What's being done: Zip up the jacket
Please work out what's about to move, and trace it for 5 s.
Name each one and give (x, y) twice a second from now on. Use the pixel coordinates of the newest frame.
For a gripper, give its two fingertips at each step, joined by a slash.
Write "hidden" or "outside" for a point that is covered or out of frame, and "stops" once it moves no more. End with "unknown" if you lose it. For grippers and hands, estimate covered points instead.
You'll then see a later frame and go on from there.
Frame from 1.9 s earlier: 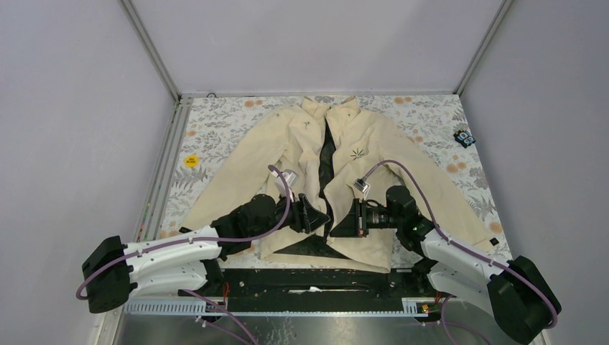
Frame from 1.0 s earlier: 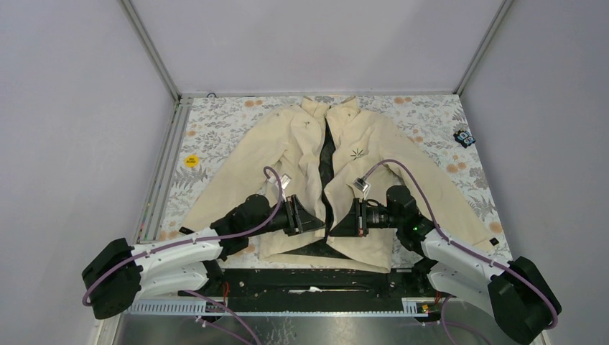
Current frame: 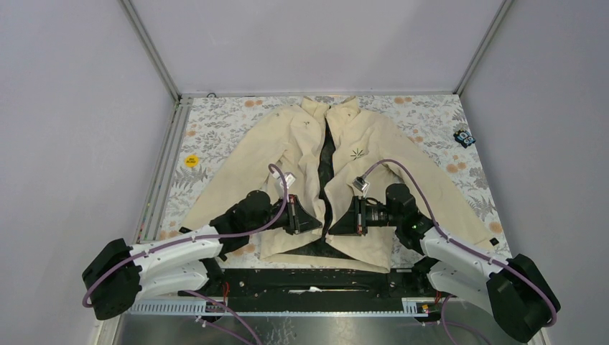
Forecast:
robot's left gripper: (322, 223)/(322, 223) (321, 221)/(321, 221) (318, 221)/(321, 222) (321, 225)/(321, 225) (323, 230)/(323, 230) (324, 230)/(325, 230) (322, 241)/(322, 241) (319, 241)/(319, 241) stops
robot's right gripper: (328, 231)/(328, 231) (328, 230)/(328, 230) (328, 226)/(328, 226) (328, 227)/(328, 227) (329, 226)/(329, 226) (332, 226)/(332, 226) (335, 218)/(342, 217) (320, 254)/(328, 232) (319, 275)/(316, 246) (319, 269)/(313, 253) (315, 262)/(310, 248)

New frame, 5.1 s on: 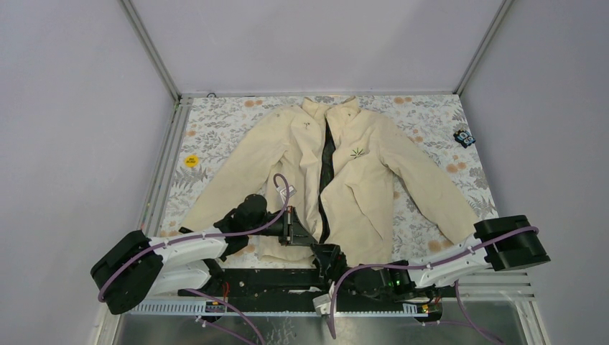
robot's right gripper: (313, 260)/(309, 246) (314, 256)/(313, 243) (313, 255)/(312, 249) (313, 257)/(312, 251) (312, 257)/(312, 257) (313, 249)/(313, 249) (316, 243)/(317, 240) (315, 236)/(321, 225) (320, 232)/(333, 222) (325, 242)/(330, 235) (324, 246)/(326, 241)

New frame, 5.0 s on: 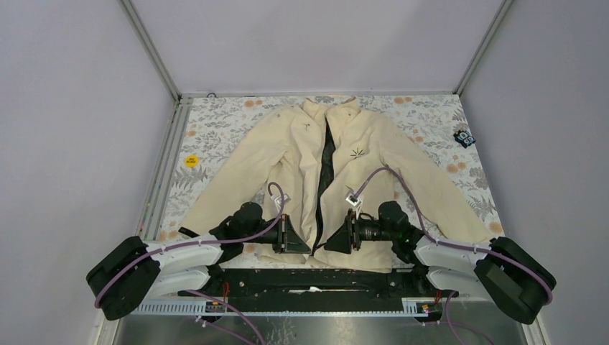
robot's left gripper: (311, 250)/(311, 250) (310, 251)/(311, 250) (310, 251)/(311, 251) (310, 251)/(311, 251) (310, 252)/(310, 252) (313, 253)/(313, 253) (320, 243)/(320, 243) (314, 254)/(314, 254) (302, 263)/(311, 264) (305, 251)/(319, 253) (307, 252)/(316, 253)
robot's right gripper: (324, 246)/(326, 241) (323, 245)/(324, 243) (321, 246)/(322, 243) (321, 248)/(322, 245) (320, 246)/(320, 246) (327, 230)/(327, 230) (329, 187)/(329, 187) (331, 195)/(331, 195) (311, 201)/(321, 195) (311, 198)/(321, 193) (312, 209)/(317, 207)

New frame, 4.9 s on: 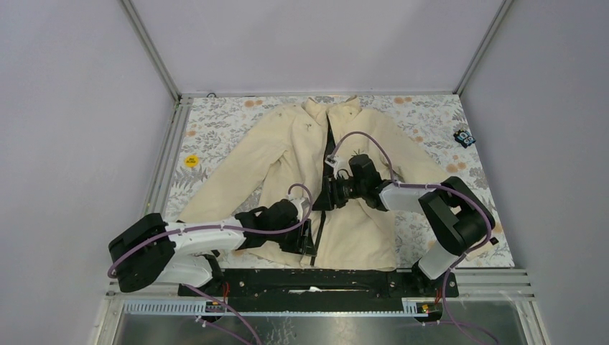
robot's left gripper: (306, 252)/(316, 253) (312, 255)/(313, 255) (311, 252)/(311, 252) (303, 266)/(303, 266) (305, 266)/(305, 266) (305, 267)/(306, 267) (314, 253)/(314, 253) (312, 260)/(312, 260) (306, 245)/(324, 248) (307, 139)/(323, 133) (309, 109)/(327, 106)
robot's right gripper: (312, 208)/(317, 206) (315, 207)/(315, 207) (311, 200)/(311, 200) (303, 223)/(303, 223) (311, 190)/(311, 190) (313, 133)/(313, 133) (316, 102)/(316, 102) (318, 111)/(318, 111) (334, 108)/(334, 108) (333, 120)/(333, 120) (331, 124)/(331, 124)

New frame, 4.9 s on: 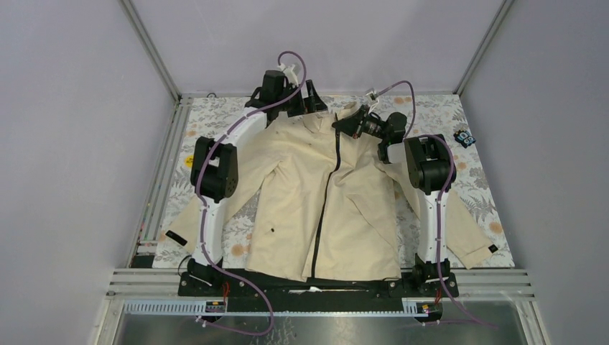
robot's left gripper: (308, 111)/(325, 107) (320, 122)/(333, 123) (328, 139)/(328, 139) (321, 120)/(321, 120) (319, 111)/(320, 111) (285, 118)/(305, 111) (308, 212)/(328, 215) (321, 223)/(322, 223) (319, 224)/(320, 224) (324, 221)/(340, 220) (293, 195)/(318, 194)
robot's right gripper: (332, 124)/(332, 124) (331, 127)/(331, 127) (330, 130)/(330, 130) (329, 136)/(329, 136) (323, 164)/(323, 164) (321, 162)/(321, 162) (321, 160)/(321, 160) (320, 136)/(320, 136) (324, 107)/(324, 107) (348, 87)/(366, 91) (365, 141)/(390, 141)

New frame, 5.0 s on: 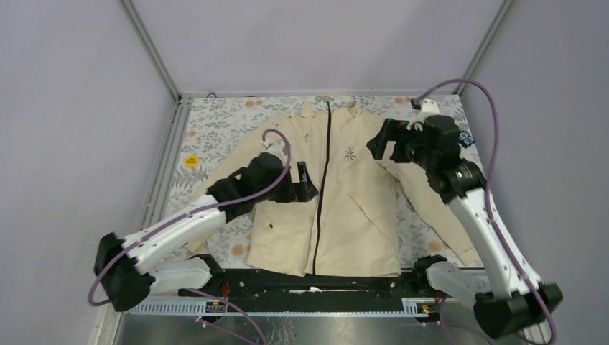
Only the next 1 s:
robot's left gripper: (292, 192)/(317, 191) (235, 133)/(260, 136) (181, 132)/(204, 135)
robot's right gripper: (368, 143)/(393, 144) (433, 163)/(465, 160) (456, 168)/(491, 168)

